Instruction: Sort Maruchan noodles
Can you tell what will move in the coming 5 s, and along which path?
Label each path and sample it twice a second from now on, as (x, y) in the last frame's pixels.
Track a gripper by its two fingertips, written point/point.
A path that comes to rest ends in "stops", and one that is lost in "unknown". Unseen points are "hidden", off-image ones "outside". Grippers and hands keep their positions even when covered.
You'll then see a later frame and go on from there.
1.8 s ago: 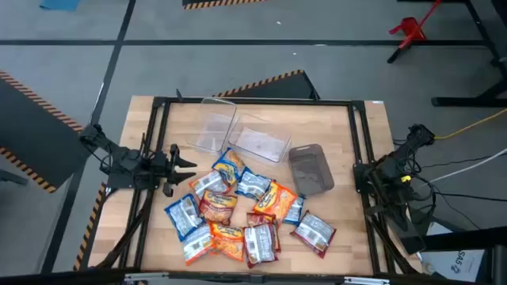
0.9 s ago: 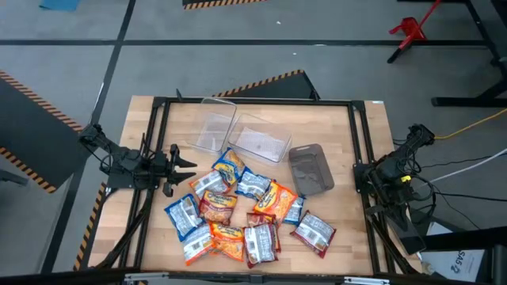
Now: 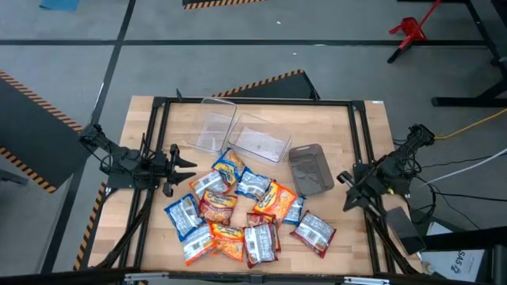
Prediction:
robot's left gripper: (196, 166)/(195, 173) (196, 164)/(195, 171) (192, 158)/(190, 164) (190, 153)/(187, 157) (183, 141)/(179, 144) (173, 130)/(167, 132) (158, 113)/(153, 116) (163, 113)/(159, 116) (166, 115)/(163, 119) (169, 118)/(166, 122) (170, 119)/(167, 123)
robot's right gripper: (343, 211)/(343, 211) (339, 170)/(339, 169) (354, 132)/(354, 132) (355, 133)/(355, 133) (364, 139)/(364, 139) (369, 135)/(369, 135) (357, 123)/(357, 123) (330, 159)/(331, 156) (327, 216)/(333, 208) (333, 228)/(342, 214) (336, 233)/(342, 217)

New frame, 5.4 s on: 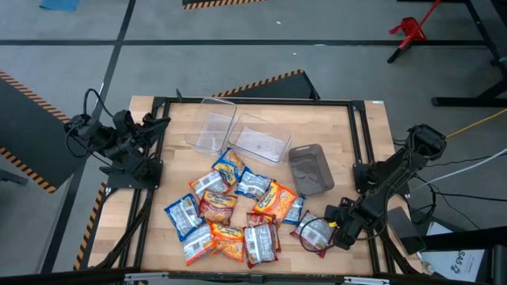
dark red noodle packet, white label side up: (314, 234) (314, 234) (316, 233) (315, 233) (310, 238) (311, 215) (312, 190) (313, 168) (309, 172) stops
robot's right gripper: (333, 237)/(337, 220) (330, 237)/(333, 219) (333, 230)/(334, 222) (333, 233)/(333, 233) (324, 243)/(324, 243) (311, 221)/(311, 221) (316, 170)/(316, 170) (319, 158)/(319, 158) (310, 163)/(310, 163) (314, 171)/(314, 171) (320, 179)/(320, 179)

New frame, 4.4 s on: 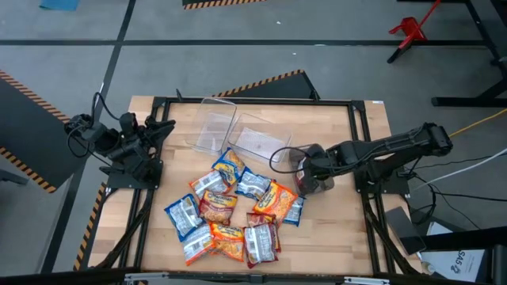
robot's left gripper: (175, 122)/(174, 126) (176, 123)/(175, 127) (176, 123)/(175, 127) (177, 123)/(176, 127) (178, 126)/(176, 130) (180, 129)/(179, 134) stops
robot's right gripper: (315, 170)/(315, 170) (319, 178)/(319, 178) (318, 186)/(323, 180) (285, 199)/(288, 189) (272, 229)/(274, 217) (266, 235)/(268, 219) (266, 231)/(268, 220) (269, 231)/(270, 227) (266, 230)/(266, 230) (267, 226)/(267, 226) (262, 232)/(262, 223)

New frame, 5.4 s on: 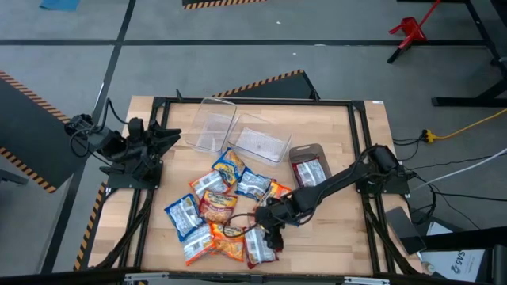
dark red noodle packet, white label side up: (260, 245) (263, 245) (277, 222) (290, 200) (304, 177) (310, 176) (315, 175) stops
robot's left gripper: (181, 131)/(180, 136) (181, 131)/(180, 136) (181, 130)/(180, 135) (181, 130)/(180, 135) (181, 128)/(181, 133) (178, 122)/(179, 126) (174, 117)/(176, 119) (173, 116)/(176, 119) (173, 116)/(176, 119) (176, 119)/(178, 123) (178, 122)/(179, 125)
robot's right gripper: (264, 240)/(264, 225) (268, 236)/(268, 232) (266, 234)/(266, 234) (267, 220)/(267, 220) (302, 173)/(302, 173) (318, 168)/(318, 168) (318, 177)/(318, 177) (319, 171)/(318, 169) (312, 168)/(313, 157) (292, 188)/(297, 178) (278, 234)/(287, 228)

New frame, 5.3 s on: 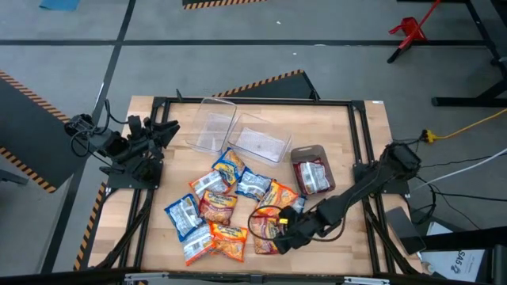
dark red and yellow noodle packet: (268, 235) (268, 235) (268, 235) (267, 236) (271, 231) (277, 230) (282, 230) (281, 230) (281, 230) (281, 229) (293, 199)
robot's right gripper: (276, 243)/(285, 236) (274, 250)/(283, 242) (273, 252)/(281, 245) (277, 249)/(277, 249) (281, 238)/(281, 238) (294, 215)/(294, 215) (297, 221)/(299, 216) (295, 238)/(301, 221) (297, 232)/(298, 228) (297, 232)/(297, 232) (300, 210)/(300, 210)

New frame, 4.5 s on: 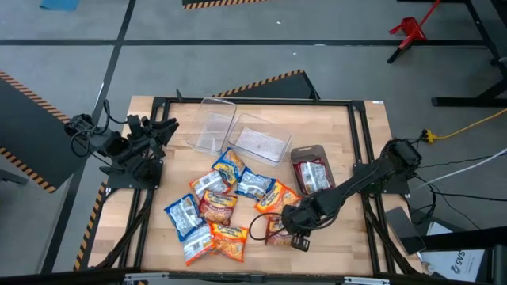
dark red and yellow noodle packet: (281, 229) (293, 199) (304, 169) (308, 160) (307, 164) stops
robot's right gripper: (297, 232)/(297, 232) (300, 210)/(300, 210) (320, 165)/(320, 165) (317, 169)/(317, 169) (319, 168)/(319, 168) (313, 156)/(319, 155) (307, 167)/(309, 159) (321, 177)/(313, 164) (319, 175)/(307, 163) (313, 171)/(308, 164) (313, 167)/(313, 167)

